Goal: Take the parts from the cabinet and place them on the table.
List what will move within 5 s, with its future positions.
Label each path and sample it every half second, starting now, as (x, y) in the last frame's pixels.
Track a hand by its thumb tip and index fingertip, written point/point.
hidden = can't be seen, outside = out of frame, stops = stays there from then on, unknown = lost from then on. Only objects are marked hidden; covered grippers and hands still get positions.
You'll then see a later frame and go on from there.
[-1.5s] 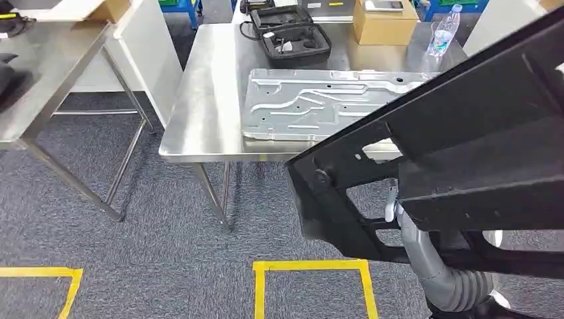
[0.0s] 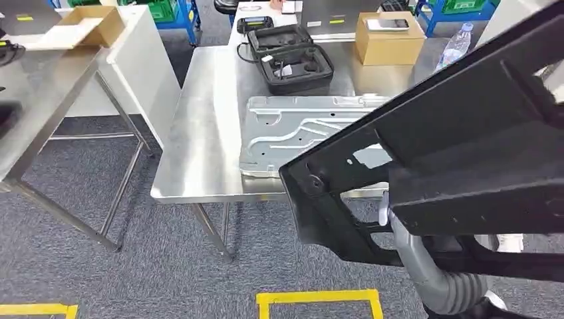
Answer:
black plastic bracket: (470, 162) (470, 163) (471, 164) (472, 162) (468, 139) (431, 116) (415, 132) (420, 173) (425, 213) (428, 217) (430, 219)
right robot hand: (394, 211)/(386, 192) (395, 212)/(387, 193) (396, 212)/(388, 193) (400, 215)/(396, 194) (410, 211)/(426, 190) (451, 166)/(473, 147) (479, 149)/(509, 121) (490, 158)/(534, 114) (502, 167)/(560, 108) (513, 162)/(563, 105) (509, 153)/(560, 99)

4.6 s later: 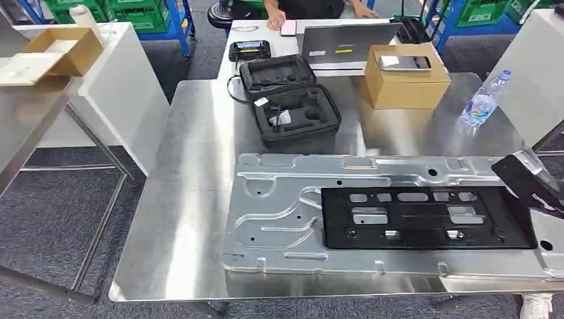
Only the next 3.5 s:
black plastic bracket: (428, 218) (431, 219) (429, 219) (429, 215) (423, 205) (418, 192) (413, 176) (400, 163)
right robot hand: (515, 160)/(563, 105) (508, 152)/(559, 98) (508, 171)/(561, 107) (510, 188)/(563, 120) (508, 197)/(559, 122) (505, 202)/(554, 121) (505, 204)/(551, 124) (504, 204)/(547, 124)

